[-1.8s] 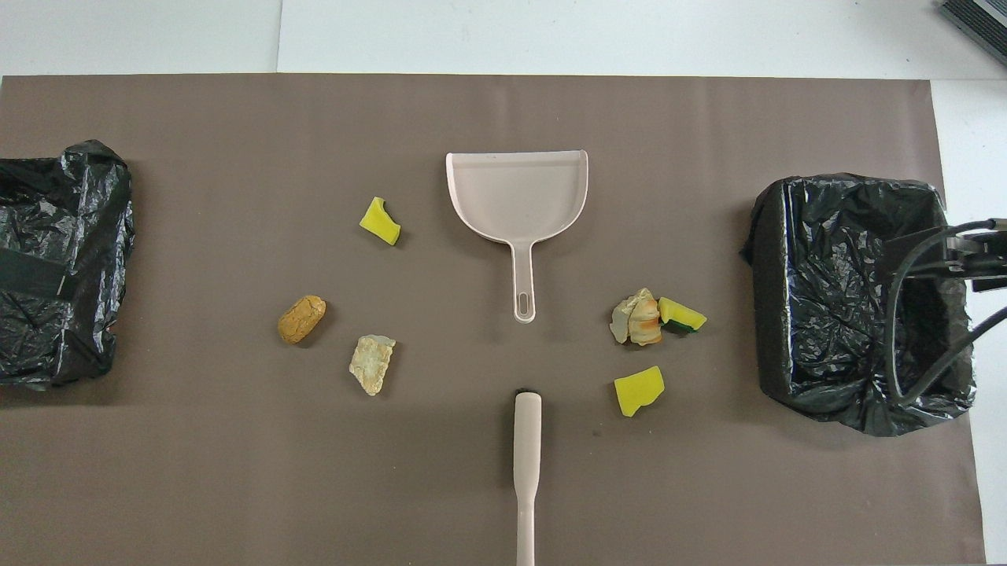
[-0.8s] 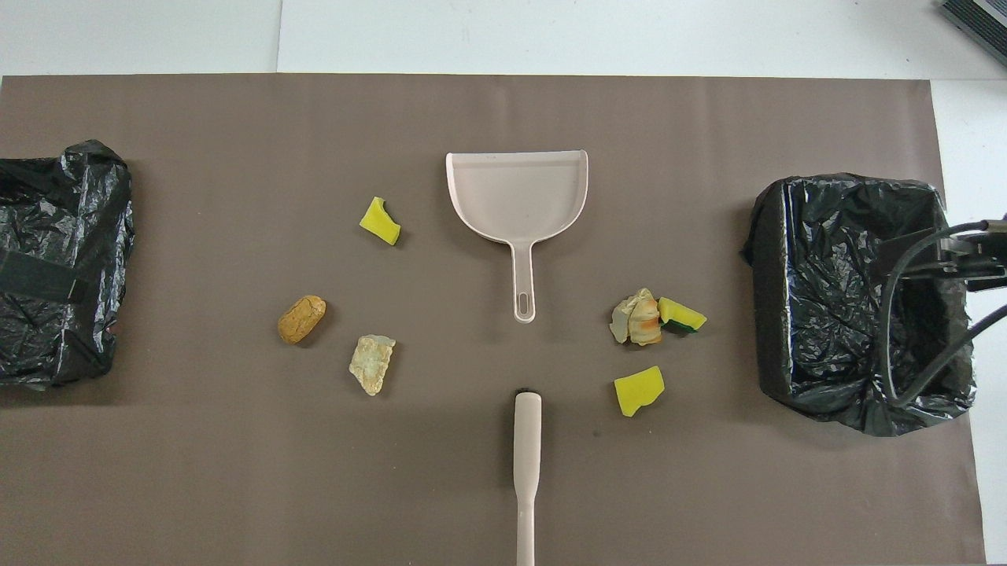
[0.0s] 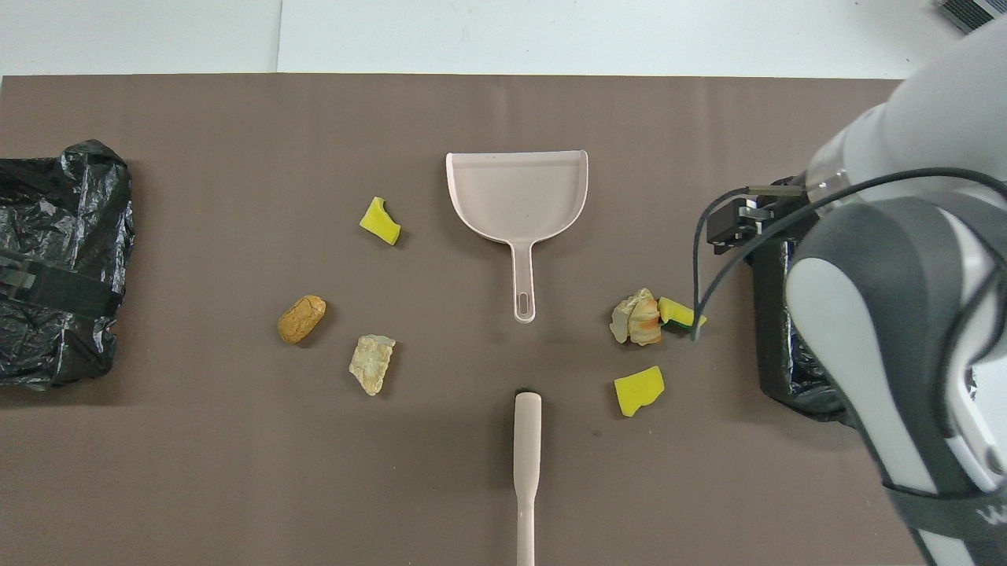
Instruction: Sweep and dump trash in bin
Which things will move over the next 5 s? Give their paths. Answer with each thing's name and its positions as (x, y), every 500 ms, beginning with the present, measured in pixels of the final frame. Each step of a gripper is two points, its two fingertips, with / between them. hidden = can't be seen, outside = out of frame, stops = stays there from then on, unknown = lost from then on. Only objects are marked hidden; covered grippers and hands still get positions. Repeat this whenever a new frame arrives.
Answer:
beige dustpan: (518, 214) (518, 214) (518, 214) (518, 214) (518, 212) (528, 191) (553, 169) (577, 188) (570, 220) stops
beige hand brush: (527, 481) (527, 481) (527, 481) (527, 481) (527, 481) (527, 481) (527, 481) (527, 481) (527, 482) (524, 486) (497, 479)
robot's left gripper: (103, 302)/(4, 278) (257, 357)/(168, 326) (399, 424)/(323, 395) (427, 465)/(357, 432) (479, 503)/(415, 471) (539, 528)/(476, 508) (550, 531)/(488, 514) (548, 531)/(496, 518) (546, 538)/(506, 527) (525, 543)/(508, 538) (498, 536)/(481, 532)
robot's right gripper: (803, 250)/(724, 245) (654, 238)/(589, 232) (574, 263)/(514, 258) (557, 274)/(499, 271) (543, 286)/(507, 285) (537, 270)/(517, 271) (626, 240)/(606, 247) (671, 239)/(657, 256) (669, 251)/(660, 270) stops

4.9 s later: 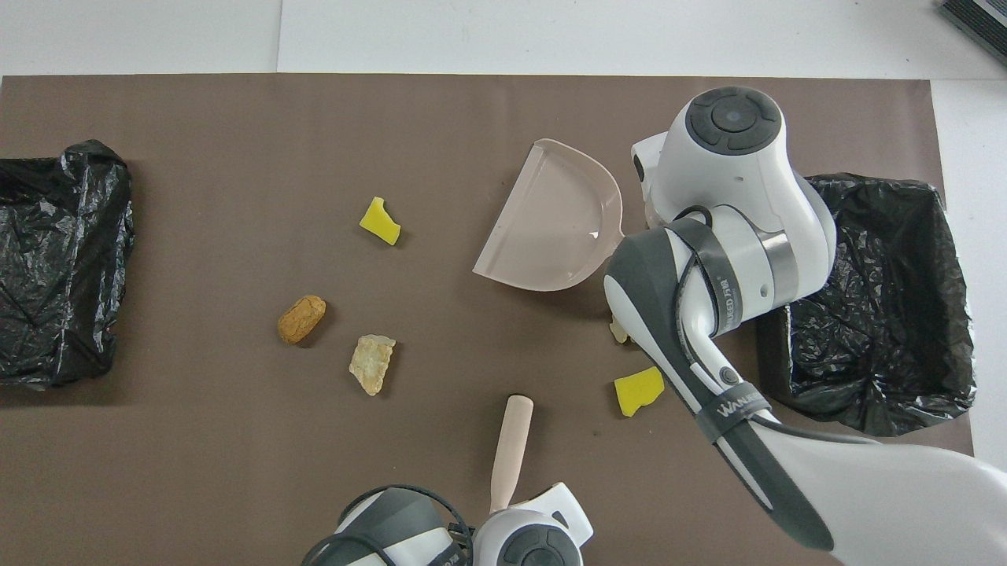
beige dustpan: (566, 225) (564, 239) (541, 277) (513, 317) (504, 331) (501, 334) stops
beige hand brush: (503, 486) (424, 409) (314, 334) (231, 309) (238, 346) (293, 394) (349, 401) (404, 397) (431, 373) (394, 306) (343, 245)
brown oval nugget: (302, 318) (302, 318) (302, 318) (302, 318) (309, 319) (328, 321) (373, 323) (426, 314) (459, 305) (467, 299) (469, 300)
pale beige chunk: (371, 363) (371, 363) (371, 363) (371, 363) (371, 363) (374, 363) (396, 364) (442, 358) (467, 355) stops
robot's left gripper: (503, 541)/(486, 537) (434, 462)/(416, 459) (307, 365)/(288, 363) (201, 345)/(182, 342) (219, 393)/(201, 390) (302, 440)/(284, 440) (361, 439)/(344, 442) (419, 439)/(402, 440) (454, 417)/(436, 418) (393, 350)/(376, 346) (305, 258)/(290, 250)
robot's right gripper: (665, 254)/(657, 272) (667, 253)/(660, 272) (632, 277)/(630, 297) (613, 309)/(612, 329) (600, 330)/(598, 349) (597, 336)/(595, 355) (594, 337)/(592, 357) (594, 337)/(592, 357) (594, 337)/(592, 357) (594, 337)/(592, 357) (598, 349)/(594, 368)

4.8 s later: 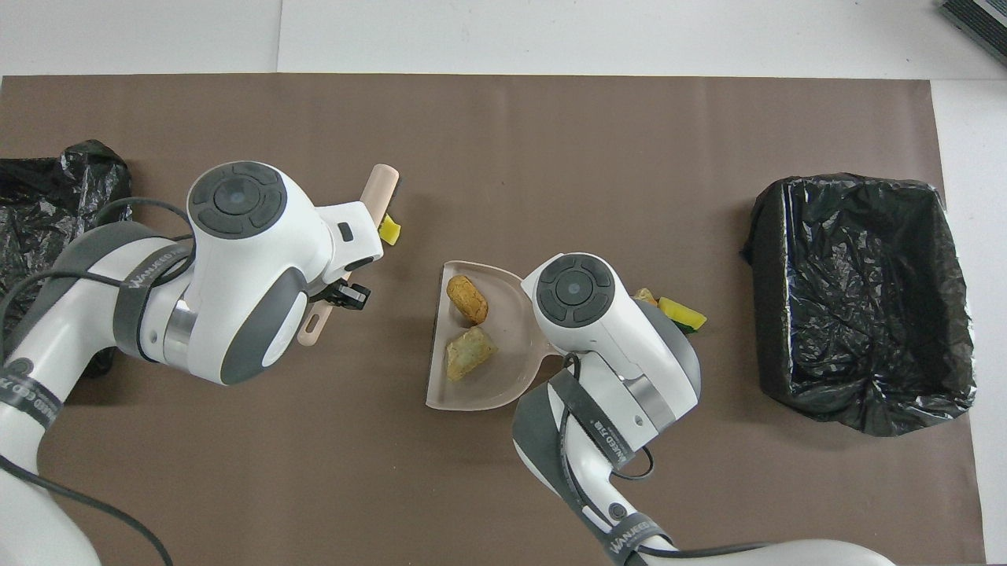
beige hand brush: (348, 252) (337, 235) (340, 248) (379, 320) (409, 361) (388, 352) (345, 351) (396, 358) (432, 343) (467, 327) (484, 301)
small yellow sponge piece: (379, 222) (380, 225) (397, 243) (447, 293) (475, 333) (460, 319) (406, 321) (436, 328) (467, 322) (497, 316) (489, 322)
brown oval nugget: (467, 299) (472, 303) (475, 305) (478, 308) (507, 332) (508, 329) (508, 329) (508, 329) hidden hidden (518, 327)
pale beige chunk: (467, 354) (466, 356) (466, 357) (466, 358) (474, 373) stops
robot's left gripper: (335, 292)/(319, 285) (295, 242)/(282, 233) (312, 282)/(301, 272) (349, 357)/(338, 345) (379, 404)/(367, 392) (369, 396)/(354, 387) (333, 393)/(316, 386) (387, 401)/(370, 394) (446, 400)/(429, 394) (464, 375)/(449, 370) (483, 341)/(467, 336)
robot's right gripper: (594, 338)/(592, 358) (596, 361)/(591, 381) stops

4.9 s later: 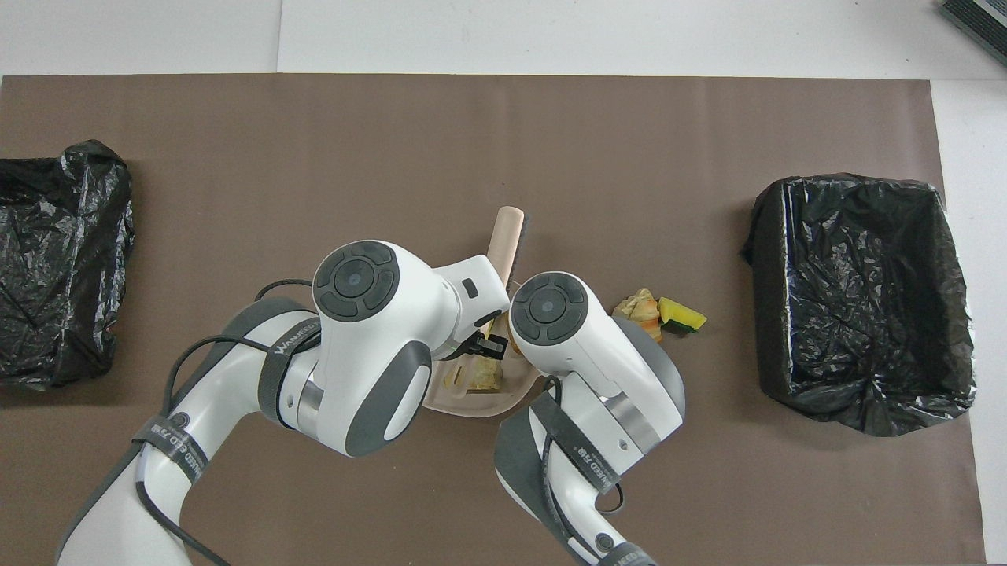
beige dustpan: (496, 347) (499, 344) (541, 324) (689, 283) (873, 281) (959, 284) (960, 283) (970, 284) (949, 253) (856, 198) (720, 184)
beige hand brush: (486, 300) (468, 311) (404, 345) (417, 417) (456, 477) (476, 506) (478, 511) (482, 513) (486, 516) (495, 516) (497, 516)
small yellow sponge piece: (489, 322) (488, 321) (526, 299) (668, 253) (853, 253) (922, 260) (871, 275) (852, 274) hidden (861, 269) hidden
brown oval nugget: (518, 327) (524, 326) (568, 305) (717, 262) (905, 256) (967, 255) (890, 257) (820, 266) (809, 271) (810, 272) hidden
pale beige chunk: (477, 373) (480, 370) (520, 352) (663, 314) (852, 315) (939, 315) (926, 315) (876, 311) (856, 308) (856, 308) hidden
robot's left gripper: (482, 343)/(466, 338) (465, 354)/(449, 350) (404, 389)/(386, 387) (424, 462)/(405, 463) (478, 533)/(460, 535) (493, 564)/(475, 564) outside outside outside outside (506, 509)/(443, 507)
robot's right gripper: (593, 367)/(587, 386) (596, 364)/(590, 383) (648, 343)/(643, 363) (814, 310)/(808, 333) outside outside outside outside outside (981, 275)/(958, 294) (776, 288)/(751, 296)

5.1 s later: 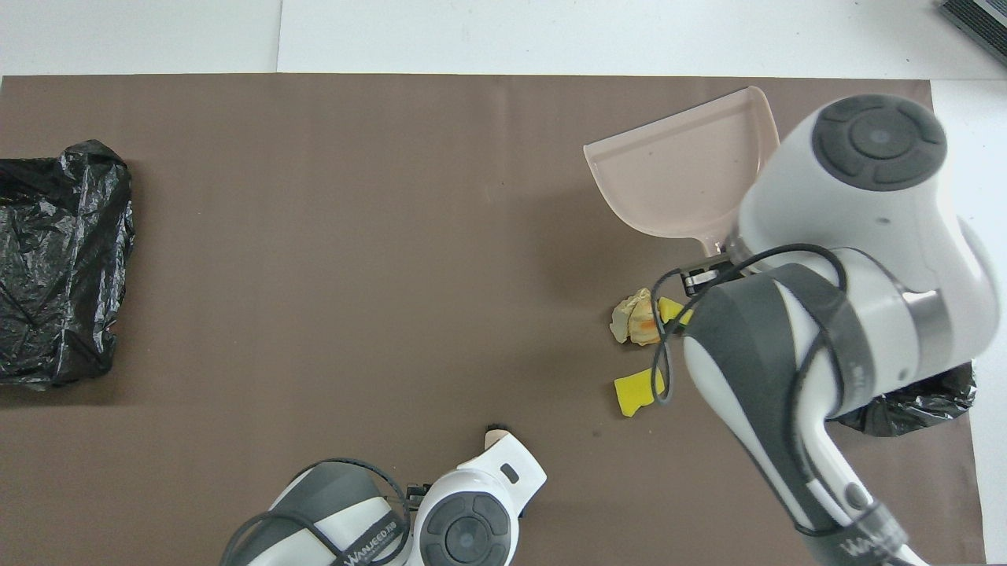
beige dustpan: (694, 182) (589, 182) (506, 212) (486, 216) (477, 214) stops
robot's left gripper: (500, 494)/(437, 490) (432, 392)/(364, 382) (316, 329)/(237, 310) (195, 307)/(102, 286) (175, 305)/(79, 285) (160, 298)/(64, 280) (130, 292)/(32, 278) (129, 293)/(31, 279) (136, 291)/(37, 276) (285, 247)/(202, 225) (456, 251)/(388, 234)
robot's right gripper: (739, 285)/(714, 291) (604, 275)/(581, 275) (519, 298)/(498, 298) (494, 298)/(474, 298) (497, 290)/(453, 287) (532, 304)/(469, 301) (552, 428)/(481, 423) (551, 541)/(483, 534) outside outside outside

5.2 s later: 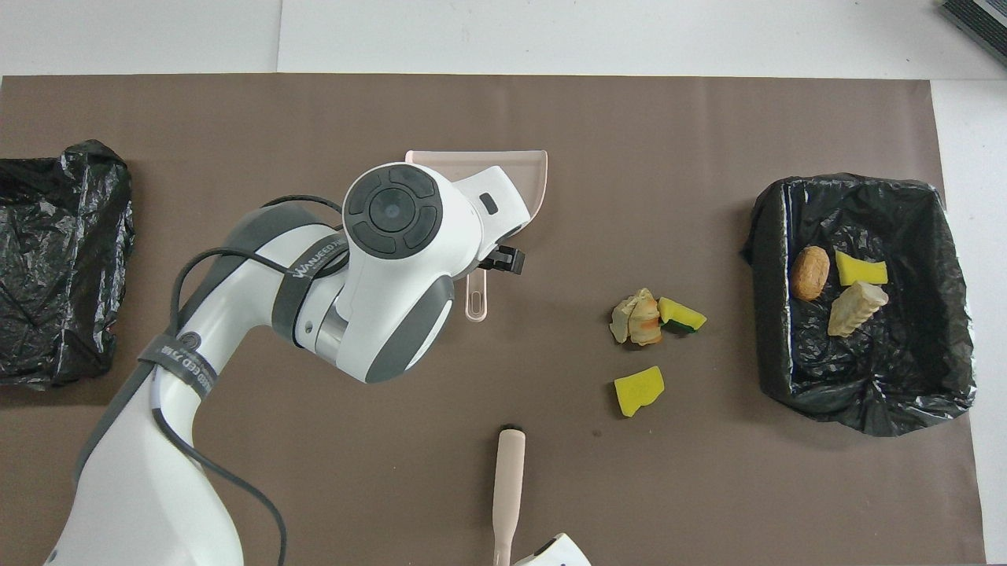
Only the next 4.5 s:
beige dustpan: (477, 214) (477, 214) (478, 214) (493, 217) (460, 258) (425, 311) (412, 347) (414, 356) stops
beige hand brush: (505, 519) (595, 485) (691, 414) (747, 367) (692, 377) (670, 379) (703, 376) (683, 385) (590, 397) (515, 418)
orange-streaked beige lump: (636, 318) (636, 318) (636, 318) (636, 318) (606, 318) (562, 318) (552, 318) (552, 318) (509, 305) (486, 297)
yellow-green sponge wedge: (681, 314) (681, 314) (681, 314) (681, 314) (646, 318) (601, 324) (596, 327) (596, 327) (536, 328) (469, 330)
flat yellow sponge piece: (639, 390) (639, 390) (639, 390) (639, 390) (626, 395) (607, 402) (604, 402) (604, 402) (568, 414) hidden
robot's left gripper: (500, 256)/(438, 241) (504, 254)/(446, 241) (502, 263)/(457, 253) (484, 264)/(465, 259) (425, 294)/(408, 281) (372, 354)/(362, 335) (348, 379)/(342, 358) (347, 384)/(341, 363) stops
robot's right gripper: outside (604, 559)/(586, 558) (719, 471)/(700, 473) (776, 416)/(757, 419) (719, 430)/(702, 433) (662, 435)/(645, 438) (744, 442)/(725, 443) (705, 435)/(688, 438) (612, 445)/(596, 449) (525, 479)/(509, 483)

